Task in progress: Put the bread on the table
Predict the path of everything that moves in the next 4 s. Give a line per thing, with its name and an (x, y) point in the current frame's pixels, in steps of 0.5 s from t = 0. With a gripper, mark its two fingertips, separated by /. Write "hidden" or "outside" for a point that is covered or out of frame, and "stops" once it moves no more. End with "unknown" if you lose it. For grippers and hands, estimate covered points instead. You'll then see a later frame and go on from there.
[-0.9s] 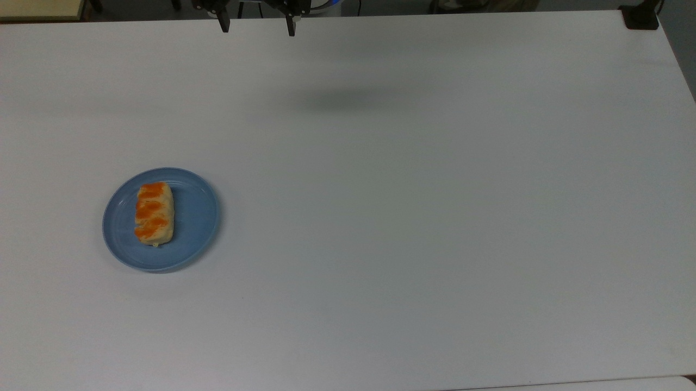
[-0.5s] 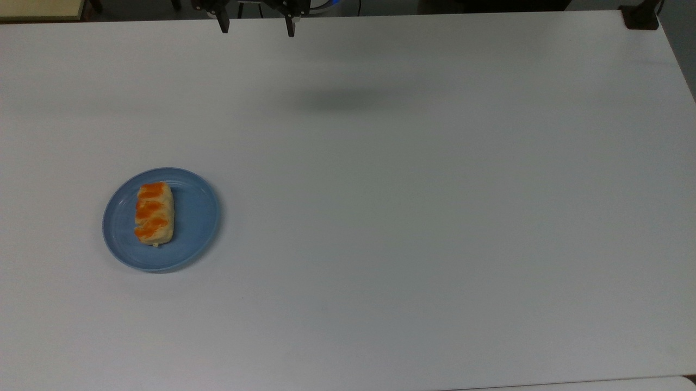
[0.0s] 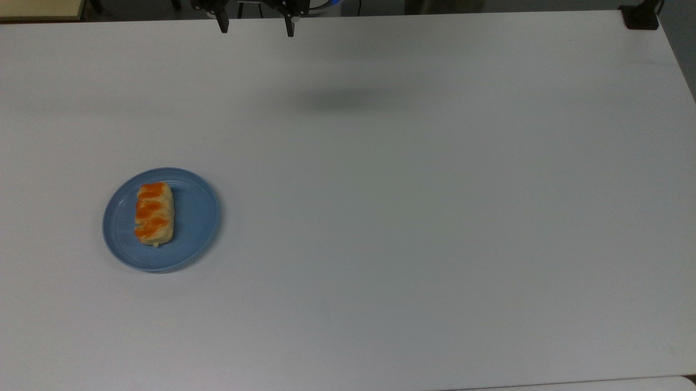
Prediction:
golden bread pastry: (154, 214) (154, 214) (154, 214) (154, 214) (148, 217) (161, 214) (288, 195) (335, 202) (335, 213)
gripper: (227, 28)/(287, 32) (209, 30)/(269, 34) (149, 121)/(207, 128) (119, 179)/(173, 183) (123, 207)/(172, 210) (144, 217)/(170, 219) (277, 174)/(305, 172) (320, 207)/(345, 207) (303, 202)/(352, 203)

